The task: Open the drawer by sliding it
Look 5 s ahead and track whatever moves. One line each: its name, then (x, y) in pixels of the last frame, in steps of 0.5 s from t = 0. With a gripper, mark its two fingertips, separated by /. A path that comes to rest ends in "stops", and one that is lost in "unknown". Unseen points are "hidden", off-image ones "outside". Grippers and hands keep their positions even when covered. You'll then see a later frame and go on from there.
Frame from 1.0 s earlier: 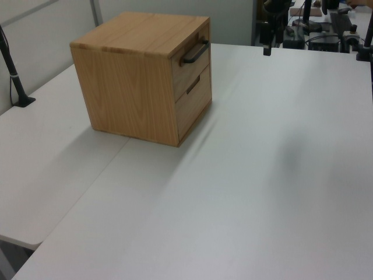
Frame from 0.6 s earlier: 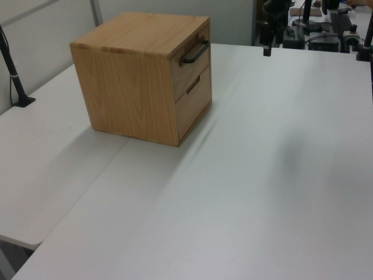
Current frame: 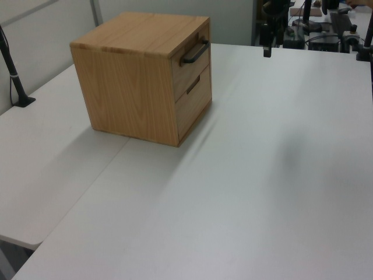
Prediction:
wooden drawer with black handle: (163, 60) (163, 60) (163, 60) (163, 60) (163, 60) (163, 60) (163, 60) (163, 60) (163, 60) (166, 60) (187, 62)
gripper: (279, 45)/(268, 57) (283, 46)/(263, 55) (269, 48)/(242, 47) (247, 49)/(221, 40) (223, 53)/(202, 37) (210, 57)/(197, 46) (204, 52)/(196, 45) (203, 54)/(196, 48) (202, 55)/(199, 52) (204, 55)/(201, 52) (230, 58)/(227, 55)

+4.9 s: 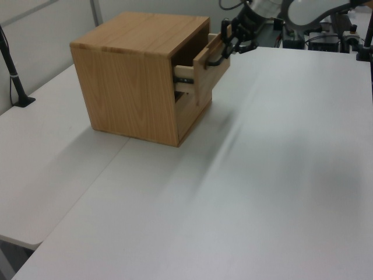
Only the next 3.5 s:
wooden drawer with black handle: (184, 62) (206, 65) (209, 65) stops
gripper: (226, 57)/(223, 54) (253, 60)/(249, 58) (255, 58)/(250, 55) (271, 44)/(256, 36) (294, 34)/(271, 32) (306, 35)/(291, 44) (301, 39)/(291, 54) (285, 49)/(280, 62)

